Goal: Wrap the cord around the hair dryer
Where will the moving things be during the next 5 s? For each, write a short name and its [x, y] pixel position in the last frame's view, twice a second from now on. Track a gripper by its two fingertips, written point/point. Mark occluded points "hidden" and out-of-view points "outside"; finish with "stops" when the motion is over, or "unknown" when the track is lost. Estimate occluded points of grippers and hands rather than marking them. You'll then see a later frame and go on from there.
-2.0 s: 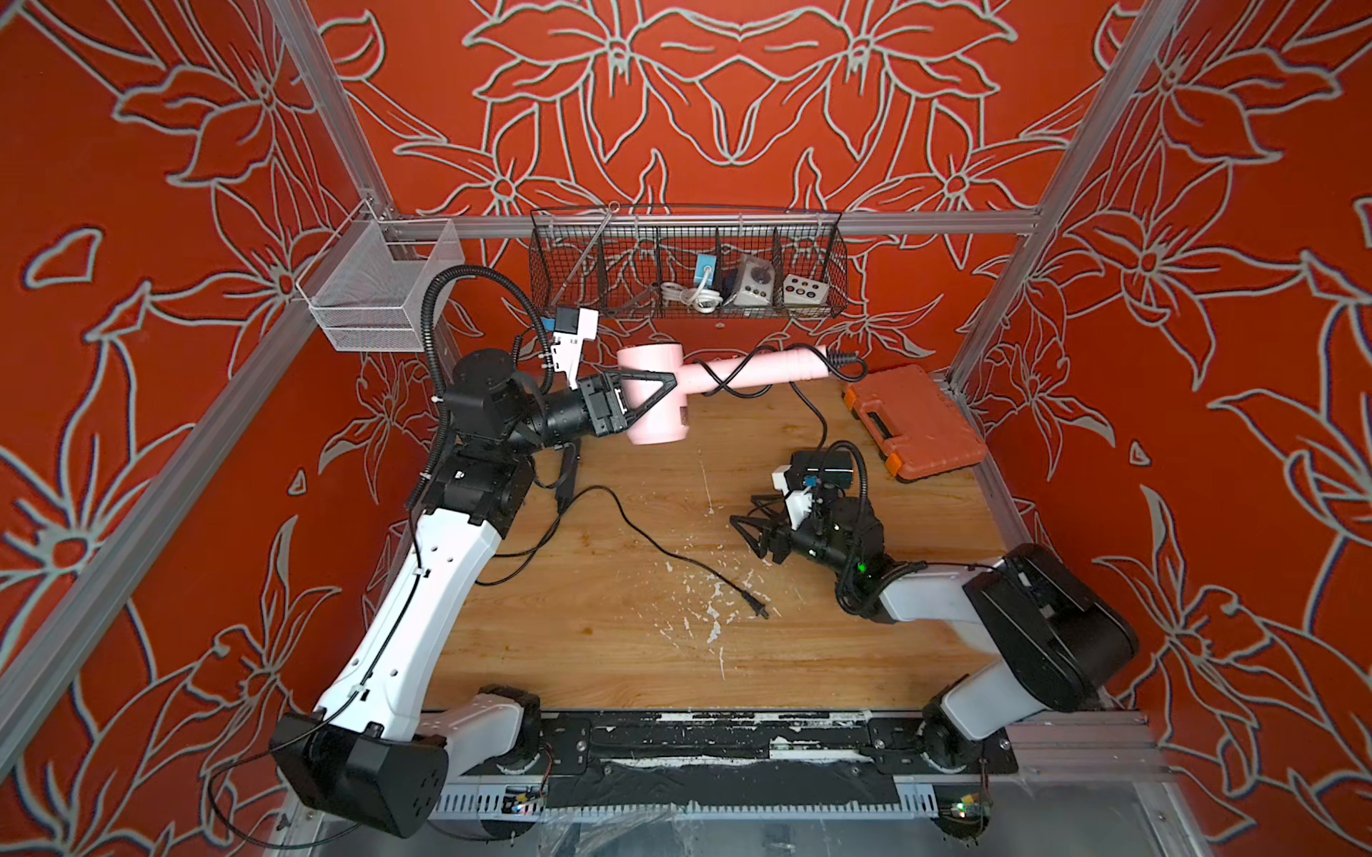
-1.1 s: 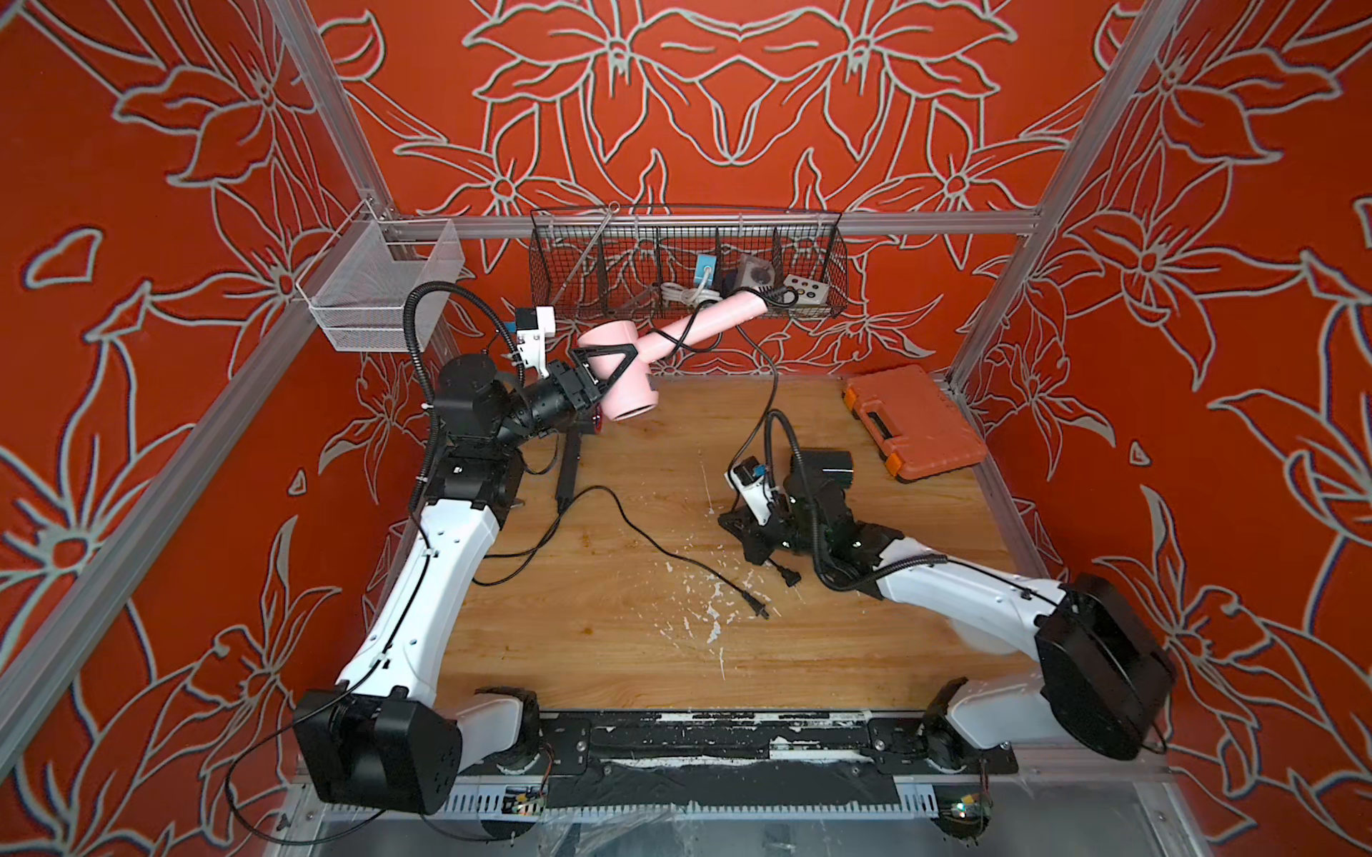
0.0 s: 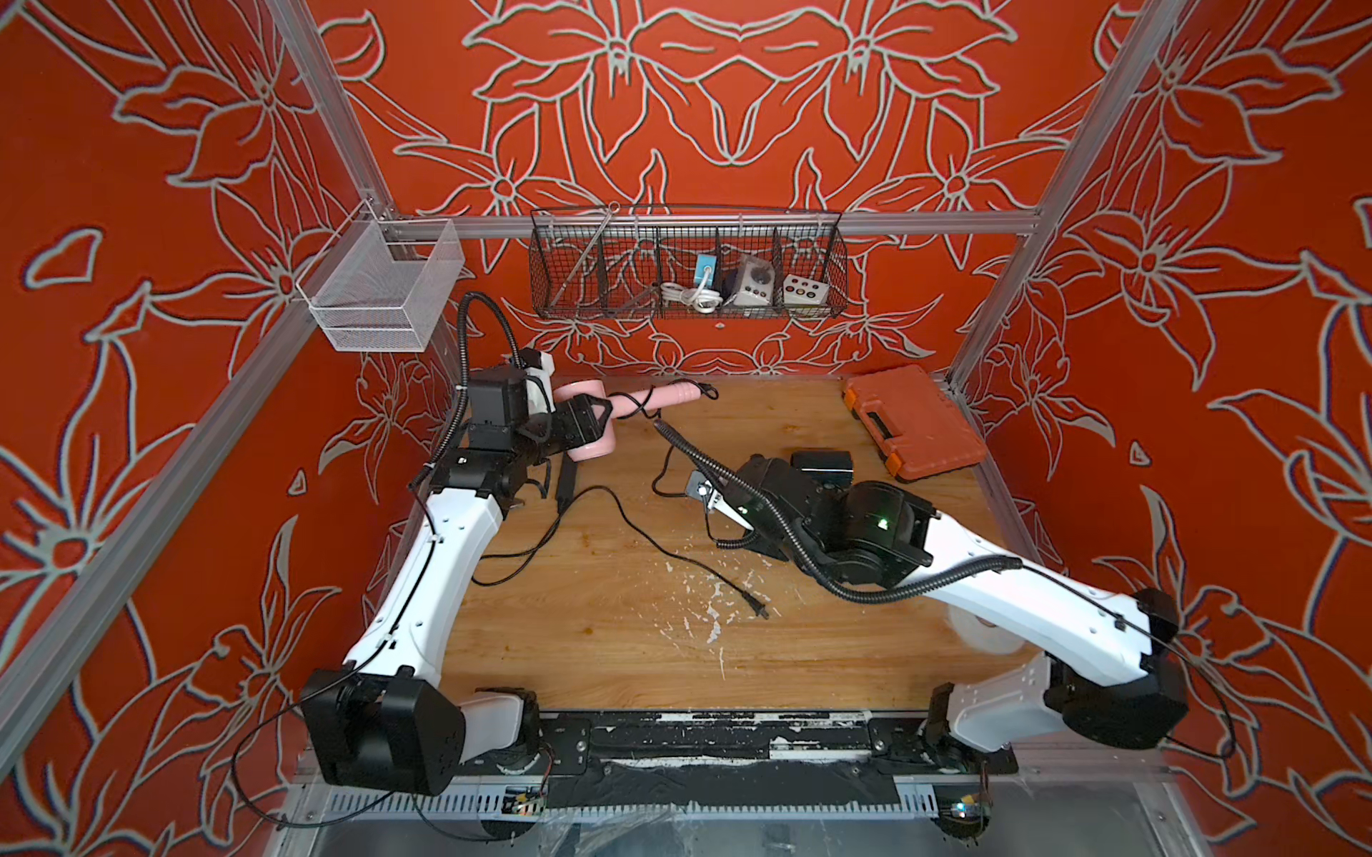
pink hair dryer: [620, 411] [677, 458] [725, 504] [725, 487] [692, 426] [665, 411] [658, 416] [665, 433] [703, 476] [740, 514] [750, 521]
robot's left gripper: [574, 417]/[608, 406] [631, 463]/[663, 463] [681, 497]/[701, 514] [686, 470]/[700, 490] [646, 424]/[661, 426] [618, 418]/[634, 410] [609, 419]/[628, 410] [609, 426]/[640, 422] [653, 456]/[687, 460] [685, 485]/[715, 501] [695, 487]/[717, 507]
robot's right gripper: [753, 493]/[755, 489] [767, 402]/[768, 399] [767, 374]/[769, 371] [775, 455]/[778, 453] [769, 478]/[771, 476] [755, 511]/[757, 509] [757, 540]/[759, 538] [769, 531]/[771, 528] [754, 521]/[754, 517] [761, 471]/[762, 467] [760, 478]/[761, 475]

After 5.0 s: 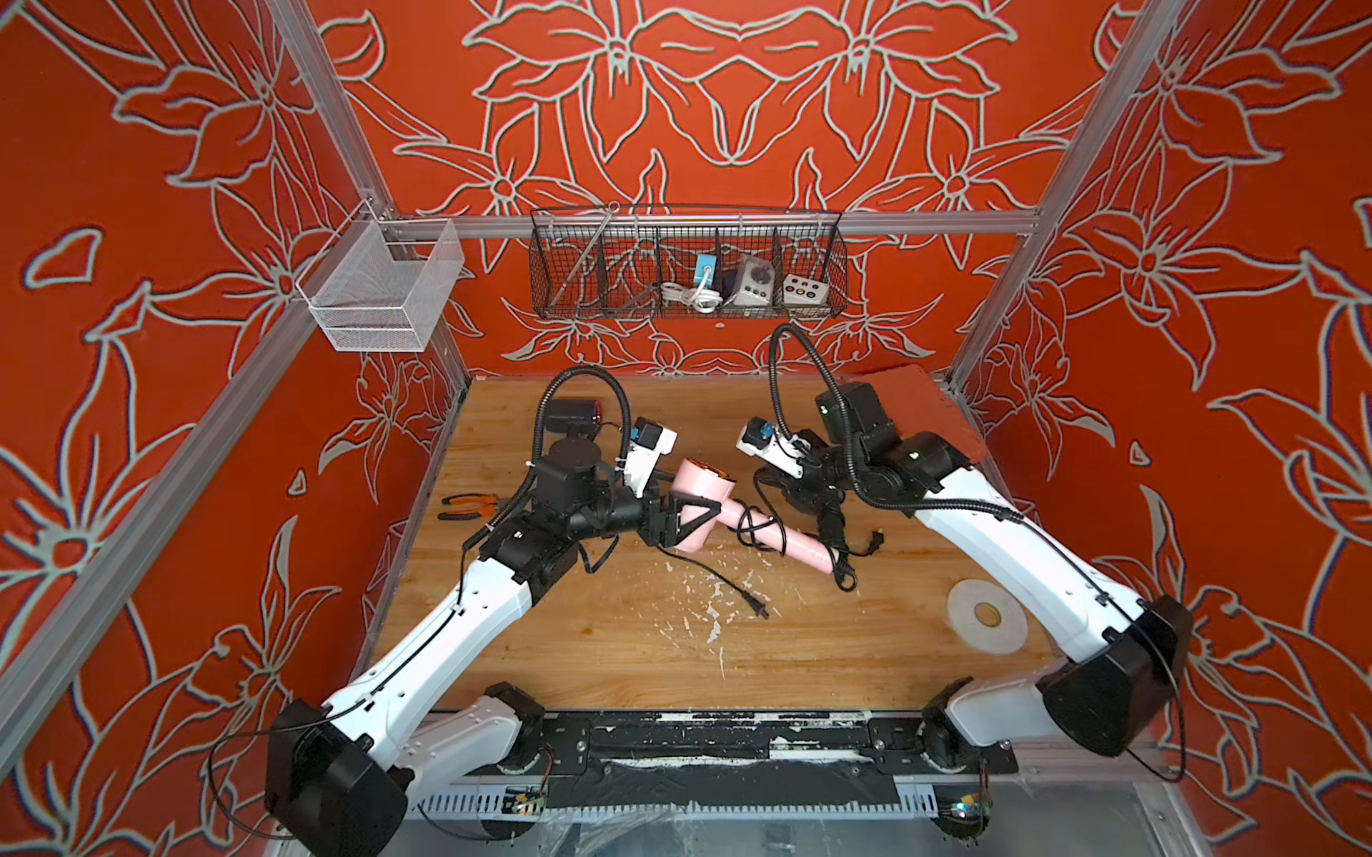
pink hair dryer: [750, 521] [727, 470] [704, 437] [692, 420] [690, 409] [690, 407] [692, 405] [695, 405] [691, 403] [678, 417] [680, 444]
robot's left gripper: [695, 487]/[717, 507] [669, 446]/[687, 452] [648, 429]/[664, 426] [638, 415]/[652, 410] [637, 402]/[650, 398] [637, 401]/[650, 396] [638, 399]/[650, 395] [638, 399]/[650, 394] [634, 397]/[647, 390] [622, 415]/[640, 403] [616, 438]/[645, 433]
robot's right gripper: [760, 478]/[761, 475] [753, 471]/[754, 468] [751, 478]/[753, 476] [753, 496]/[760, 488] [759, 476]/[782, 452] [717, 492]/[736, 462] [715, 465]/[734, 439] [706, 454]/[712, 446] [714, 466]/[716, 464] [689, 530]/[691, 527] [718, 543]/[720, 539]

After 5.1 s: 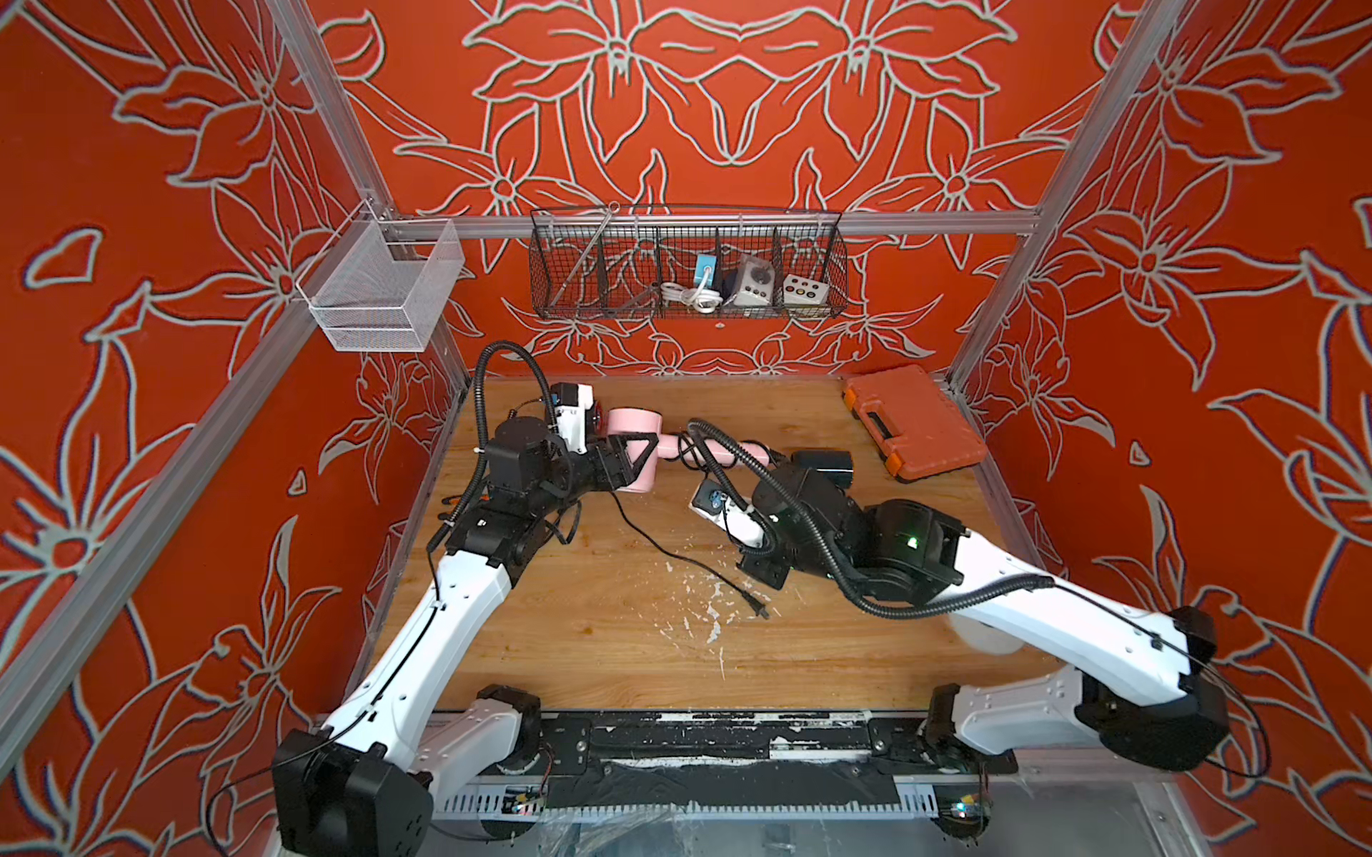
pink hair dryer: [682, 450] [722, 495] [731, 510] [732, 515] stops
robot's left gripper: [623, 440]/[653, 438] [663, 468]/[692, 481] [674, 476]/[697, 497] [678, 484]/[699, 499] [670, 494]/[695, 504] stops
robot's right gripper: [728, 530]/[729, 526] [756, 487]/[757, 483] [747, 482]/[748, 479] [750, 497]/[751, 495] [750, 515]/[752, 512] [756, 529]/[772, 510] [769, 533]/[791, 509] [783, 536]/[808, 511] [794, 523]/[823, 495] [765, 563]/[788, 525] [747, 565]/[769, 529]

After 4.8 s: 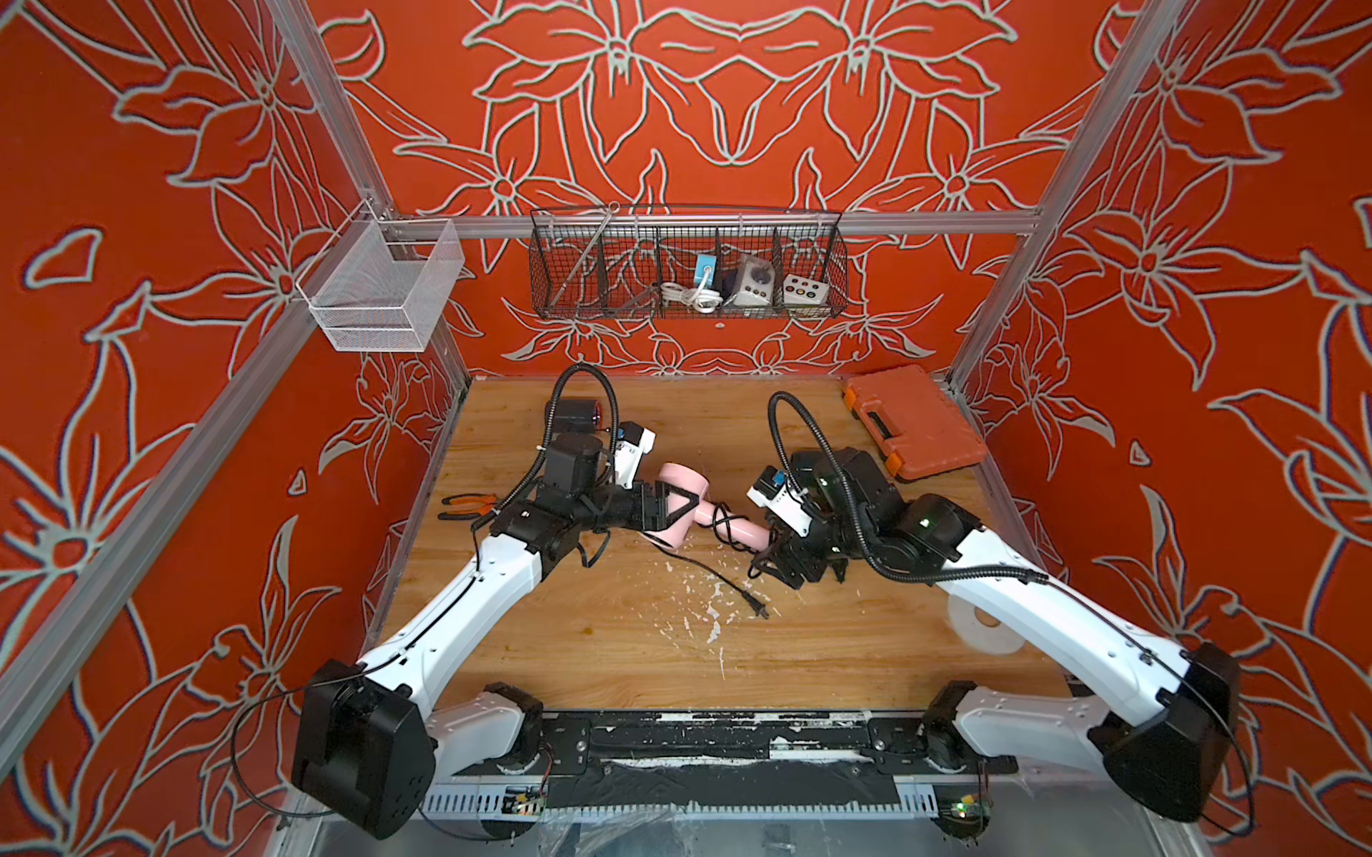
robot's left gripper: [667, 497]/[695, 500] [669, 501]/[695, 504] [670, 506]/[696, 509] [673, 503]/[698, 506] [669, 476]/[706, 481] [655, 464]/[696, 468] [651, 471]/[693, 475] [643, 475]/[687, 477] [597, 484]/[644, 476] [563, 470]/[605, 464] [551, 458]/[584, 454]
robot's right gripper: [753, 564]/[777, 527] [734, 573]/[752, 539] [722, 575]/[733, 547] [717, 573]/[722, 558] [726, 568]/[733, 557] [730, 529]/[741, 525] [740, 535]/[754, 534] [759, 531]/[795, 528] [776, 517]/[821, 509] [781, 531]/[825, 522] [783, 536]/[826, 525]

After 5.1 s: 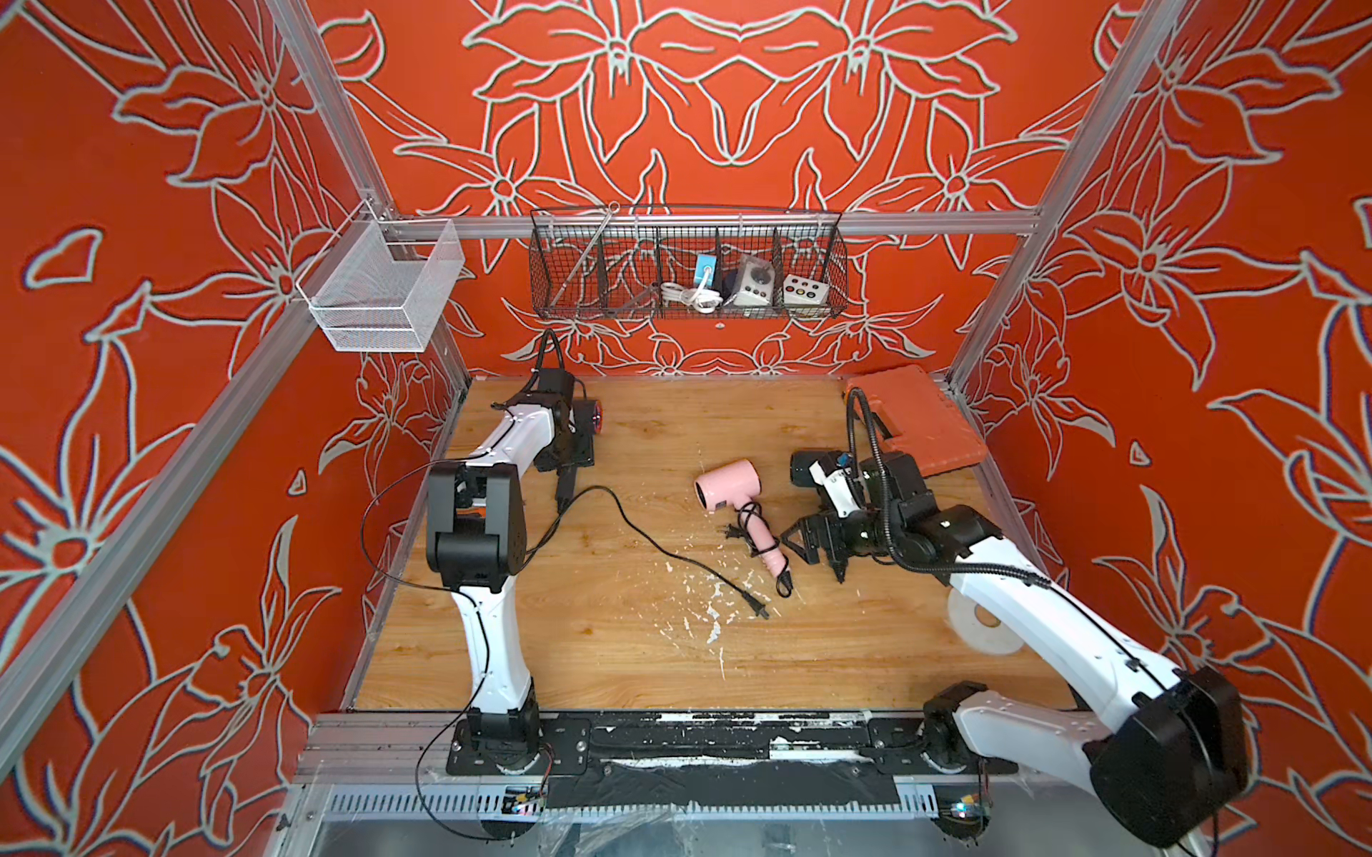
grey and magenta hair dryer: [570, 448] [570, 446] [570, 446] [574, 432] [582, 394] [630, 380] [659, 386] [674, 388] stops
robot's left gripper: [556, 463]/[586, 460] [565, 470]/[580, 469] [566, 474]/[580, 473] [568, 459]/[583, 458] [577, 419]/[594, 419] [621, 415]/[639, 419] [648, 424]/[665, 430] [659, 433]/[676, 439] [664, 432]/[681, 439] [665, 431]/[682, 437] [646, 421]/[696, 441]
robot's right gripper: [784, 537]/[826, 526] [780, 542]/[821, 532] [777, 539]/[819, 528] [777, 537]/[818, 526] [772, 516]/[812, 503] [745, 451]/[778, 439] [689, 418]/[713, 407] [667, 409]/[682, 398] [662, 400]/[670, 393] [659, 400]/[662, 396] [658, 384]/[662, 382]

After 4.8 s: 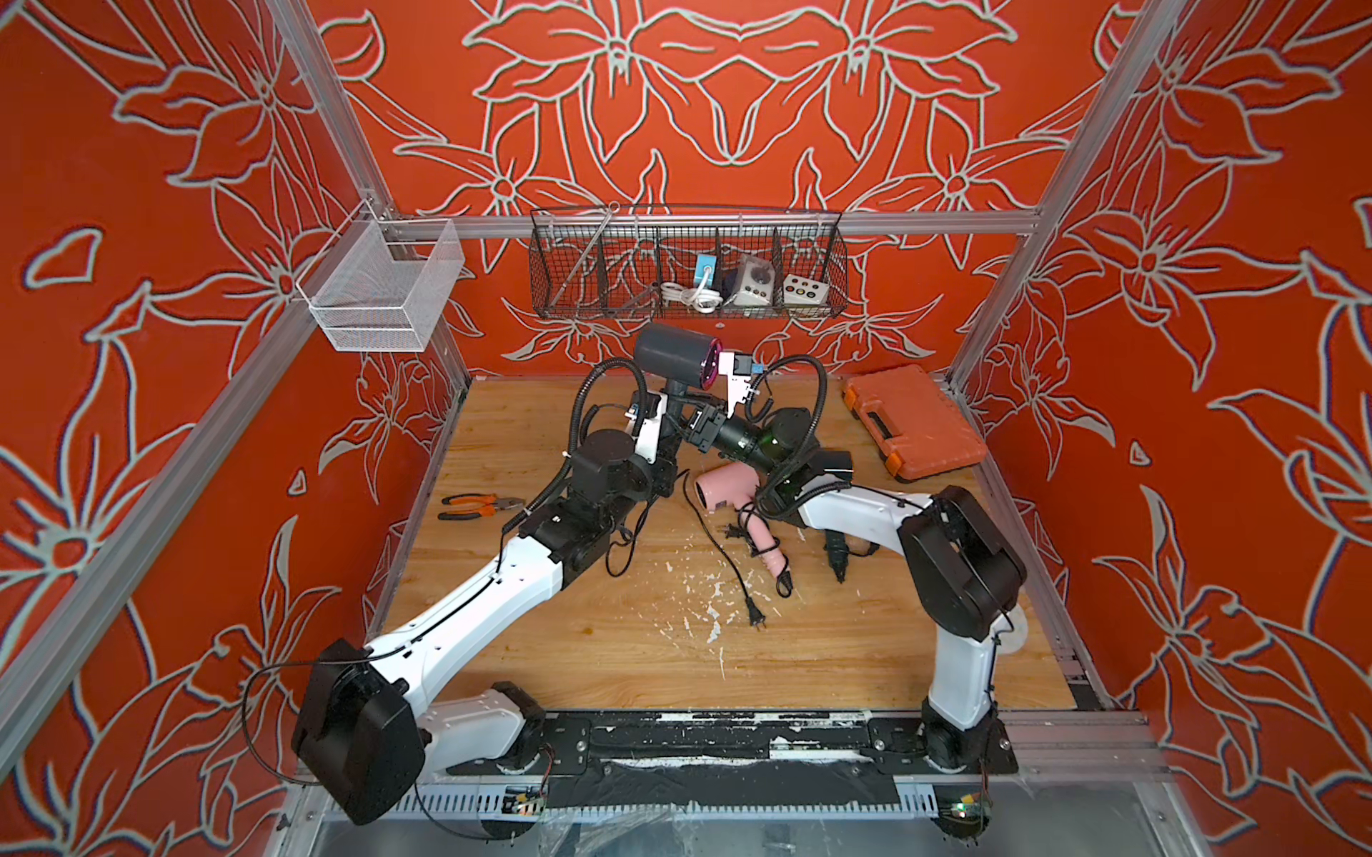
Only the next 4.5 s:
grey and magenta hair dryer: [673, 388] [688, 394] [707, 418] [737, 462] [752, 493] [753, 512] [661, 467] [530, 380] [542, 375] [557, 377]
robot's left gripper: [662, 429]/[680, 436] [627, 418]/[683, 439] [602, 393]/[654, 424] [649, 412]/[678, 456] [714, 453]/[728, 500] [735, 490]/[749, 542] [736, 488]/[749, 530] [705, 474]/[727, 515] [665, 441]/[695, 481] [641, 410]/[677, 449]
robot's right gripper: [655, 397]/[659, 393] [675, 377]/[678, 376] [698, 440]/[699, 433] [734, 487]/[730, 474] [744, 527]/[737, 510] [748, 543]/[740, 526] [749, 541]/[741, 525] [761, 495]/[760, 457] [804, 442]/[825, 423] [820, 450]/[850, 437]

